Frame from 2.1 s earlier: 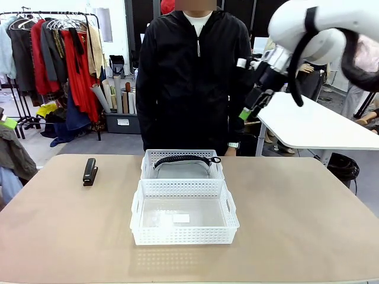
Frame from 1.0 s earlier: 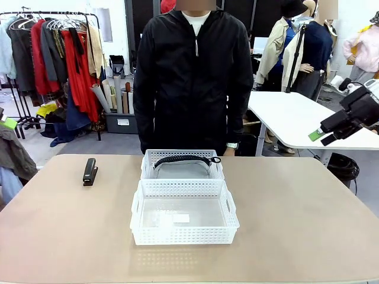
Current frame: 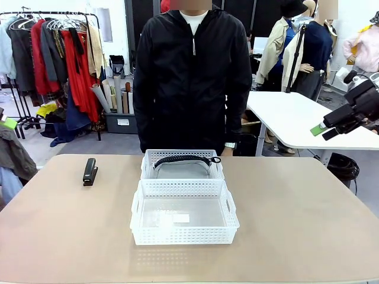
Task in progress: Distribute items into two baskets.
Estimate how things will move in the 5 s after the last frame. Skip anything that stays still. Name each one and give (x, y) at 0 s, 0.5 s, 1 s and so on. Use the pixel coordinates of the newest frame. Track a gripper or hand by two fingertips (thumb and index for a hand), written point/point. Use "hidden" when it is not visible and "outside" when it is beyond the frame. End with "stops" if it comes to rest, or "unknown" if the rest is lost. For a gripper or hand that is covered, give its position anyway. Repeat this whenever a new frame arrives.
hand on the left: outside outside (120, 140)/(99, 149) (118, 141)/(98, 152) (121, 143)/(100, 154) (120, 143)/(99, 154) (120, 143)/(99, 153) (122, 142)/(100, 152) (124, 142)/(102, 151) (128, 142)/(107, 151) (133, 143)/(117, 151)
robot's left gripper: (12, 126)/outside (12, 126)/outside (12, 126)/outside (12, 126)/outside (14, 126)/outside (46, 126)/(27, 130) (64, 133)/(46, 138) (80, 138)/(61, 141) (92, 145)/(71, 148) (94, 156)/(72, 156) (98, 164)/(77, 162)

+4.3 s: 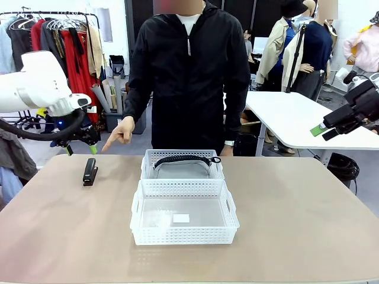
black stapler: (90, 172) (90, 172) (90, 172) (90, 172) (90, 172) (90, 172) (90, 172) (90, 172) (88, 163) (77, 148) (60, 135)
hand on the left: (126, 142)/(102, 151) (131, 143)/(113, 151) (136, 144)/(123, 150) (141, 148)/(133, 154) (146, 164)/(141, 169) outside outside outside outside outside outside
robot's left gripper: (94, 152)/(72, 153) (96, 161)/(74, 159) (99, 166)/(77, 165) (99, 172)/(75, 172) (98, 175)/(76, 175) (97, 178)/(80, 178) (94, 177)/(86, 177) (94, 177)/(86, 177) (94, 174)/(86, 174) (82, 150)/(74, 150) (60, 138)/(52, 137)

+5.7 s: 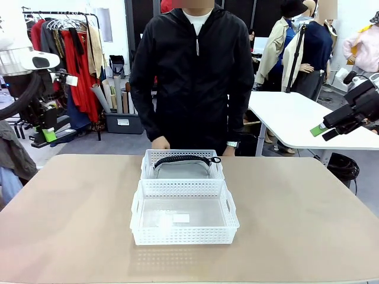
black stapler: (54, 133) (54, 133) (54, 133) (54, 133) (57, 135) (66, 142) (92, 154) (124, 163) (150, 171) (168, 180) (178, 189)
hand on the left: (168, 154)/(163, 160) (189, 133)/(189, 141) (193, 135)/(189, 147) (193, 142)/(182, 159) (190, 142)/(178, 159) (190, 142)/(180, 160) (190, 144)/(179, 161) (191, 145)/(179, 162) (193, 146)/(180, 162) stops
hand on the right: (223, 163)/(226, 169) (221, 162)/(224, 168) (219, 160)/(222, 166) (216, 158)/(220, 164) (215, 159)/(219, 166) (215, 158)/(219, 165) (215, 158)/(219, 165) (218, 159)/(221, 166) (221, 160)/(224, 166) stops
robot's left gripper: (51, 139)/(44, 137) (51, 139)/(44, 137) (51, 139)/(44, 137) (51, 139)/(44, 137) (53, 140)/(46, 138) (61, 148)/(55, 146) (88, 162)/(82, 158) (119, 171)/(115, 166) (146, 178)/(143, 173) (163, 188)/(161, 182) (174, 197)/(172, 190)

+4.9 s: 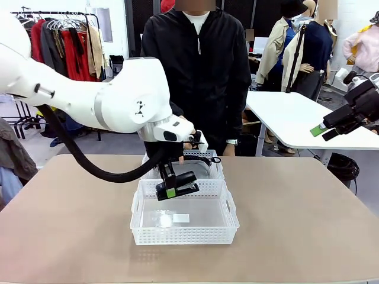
black stapler: (177, 186) (184, 199) (185, 209) (184, 214) (184, 219) stops
robot's left gripper: (173, 195)/(171, 188) (179, 205)/(178, 198) (180, 216)/(179, 209) (178, 220)/(178, 213) (179, 223)/(178, 216) (179, 220)/(177, 205) (177, 216)/(175, 198) (178, 217)/(176, 198) (178, 217)/(176, 198) (170, 193)/(166, 177) (139, 153)/(131, 141)

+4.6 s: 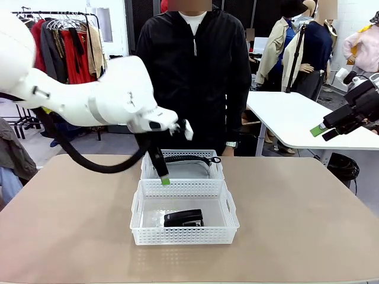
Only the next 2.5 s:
robot's left gripper: (167, 184)/(162, 169) (129, 149)/(120, 138) (77, 139)/(65, 132) (51, 140)/(41, 138) (46, 133)/(38, 132) (43, 132)/(35, 131)

